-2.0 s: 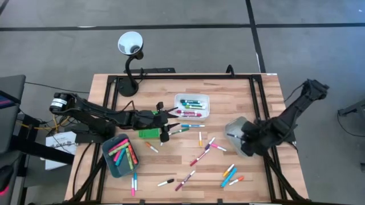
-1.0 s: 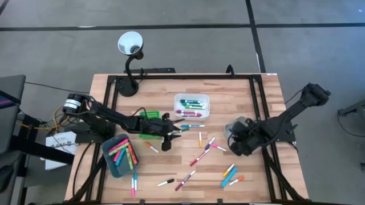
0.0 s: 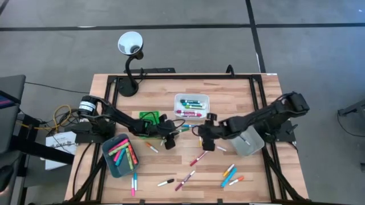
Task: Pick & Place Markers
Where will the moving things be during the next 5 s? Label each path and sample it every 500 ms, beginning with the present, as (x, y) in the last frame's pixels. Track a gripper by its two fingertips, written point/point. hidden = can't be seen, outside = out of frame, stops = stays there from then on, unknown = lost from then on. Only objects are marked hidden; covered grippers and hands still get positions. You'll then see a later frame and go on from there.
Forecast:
robot's left gripper: (177, 129)/(178, 134) (177, 131)/(177, 134) (179, 133)/(180, 134) (182, 133)/(182, 134) (182, 136)/(182, 136) (178, 129)/(179, 132) (176, 127)/(178, 131) (177, 133)/(177, 134) (180, 132)/(180, 133) stops
robot's right gripper: (200, 135)/(201, 128) (195, 130)/(197, 123) (186, 138)/(186, 131) (186, 138)/(185, 132) (186, 136)/(185, 132) (186, 135)/(186, 132) (186, 136)/(185, 131) (183, 134)/(183, 129) (185, 134)/(184, 128) (185, 134)/(185, 131) (186, 134)/(186, 132)

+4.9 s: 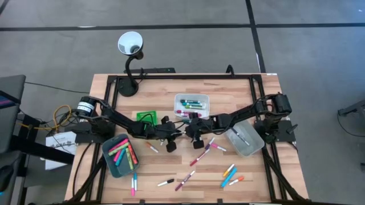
thin marker with dark green cap: (181, 132) (197, 130) (232, 127) (240, 134) (244, 133) (244, 133) (244, 133) (244, 133) hidden hidden hidden
thin marker with crimson cap: (200, 158) (200, 158) (200, 158) (200, 158) (200, 158) (200, 158) (200, 158) (199, 157) (214, 145) hidden hidden
robot's left gripper: (181, 132)/(182, 135) (180, 117)/(182, 125) (179, 117)/(180, 123) (179, 117)/(180, 123) (181, 139)/(181, 145) (184, 149)/(184, 154) (179, 139)/(179, 144) (174, 137)/(175, 143) stops
robot's right gripper: (185, 133)/(185, 132) (203, 131)/(203, 129) (239, 134)/(240, 132) (241, 139)/(242, 137) (236, 142)/(238, 140) (212, 150)/(212, 146) (200, 160)/(198, 152) (199, 159)/(199, 156) (201, 147)/(201, 145) (235, 135)/(236, 134) (238, 135)/(240, 134)

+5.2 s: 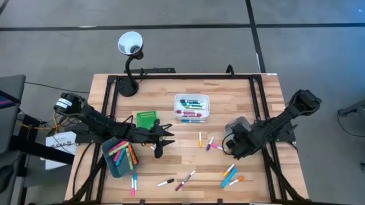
robot's right gripper: (237, 136)/(238, 135) (233, 135)/(238, 132) (209, 134)/(212, 128) (199, 126)/(201, 123) (196, 124)/(197, 121) (194, 124)/(197, 119) (195, 124)/(197, 119) (195, 123)/(196, 120) (192, 121)/(192, 121) (197, 126)/(198, 122) (199, 127)/(200, 121)

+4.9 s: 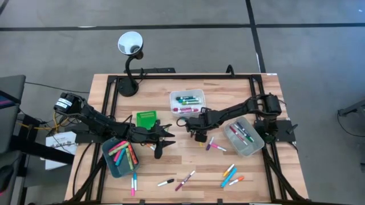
thin marker with blue cap: hidden (192, 120) (192, 120) (192, 121) (201, 123) (224, 128) (238, 134) stops
green plastic basket: (147, 125) (147, 125) (147, 125) (147, 125) (147, 125) (147, 125) (147, 125) (147, 125) (147, 125) (138, 122) (134, 120)
robot's left gripper: (175, 137)/(175, 142) (175, 136)/(175, 142) (175, 136)/(175, 142) (175, 136)/(175, 142) (175, 136)/(175, 142) (175, 136)/(175, 142) (174, 136)/(175, 141) (170, 132)/(172, 137) (165, 125)/(168, 129) (165, 131)/(167, 136) (165, 131)/(166, 134)
robot's right gripper: (200, 127)/(201, 121) (191, 122)/(191, 117) (192, 123)/(192, 119) (192, 123)/(192, 122) (195, 126)/(195, 126) (233, 135)/(233, 135) (238, 137)/(239, 137) (235, 137)/(238, 133) (213, 123)/(215, 119) (198, 132)/(199, 127) (199, 132)/(199, 127)

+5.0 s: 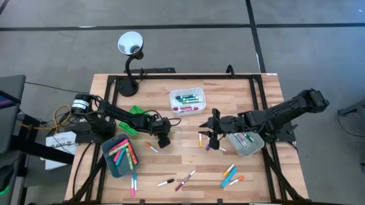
thin marker with lime cap: (165, 137) (171, 130) (174, 133) (178, 136) (181, 136) (197, 137) (236, 136) hidden hidden hidden (238, 141)
robot's left gripper: (165, 131)/(166, 134) (173, 129)/(173, 130) (177, 132)/(177, 133) (178, 136)/(178, 137) (178, 135)/(178, 138) (178, 128)/(179, 135) (178, 129)/(179, 135) (178, 128)/(179, 134) (178, 130)/(179, 136) (162, 139)/(161, 145) (153, 144)/(152, 150)
robot's right gripper: (199, 132)/(199, 127) (188, 136)/(188, 129) (179, 138)/(178, 129) (178, 141)/(177, 135) (178, 138)/(178, 137) (190, 140)/(190, 139) (235, 127)/(235, 126) (242, 131)/(243, 130) (238, 136)/(241, 133) (221, 144)/(223, 137) (198, 135)/(200, 128)

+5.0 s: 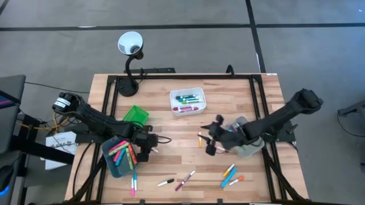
short marker with orange cap: (152, 147) (150, 146) (152, 133) hidden hidden hidden hidden hidden hidden hidden hidden
robot's left gripper: (153, 144)/(152, 150) (149, 144)/(149, 148) (153, 134)/(154, 135) (133, 120)/(134, 121) (133, 121)/(136, 123) (157, 121)/(158, 125) (159, 125)/(161, 129) (159, 125)/(161, 129) (161, 125)/(163, 129) (174, 123)/(175, 129) (175, 120)/(177, 127)
robot's right gripper: (198, 135)/(200, 128) (194, 135)/(195, 130) (193, 136)/(195, 131) (193, 136)/(194, 131) (193, 137)/(194, 132) (195, 138)/(196, 134) (199, 137)/(201, 133) (199, 137)/(200, 135) (186, 134)/(186, 133) (176, 122)/(176, 122) (170, 121)/(170, 120)

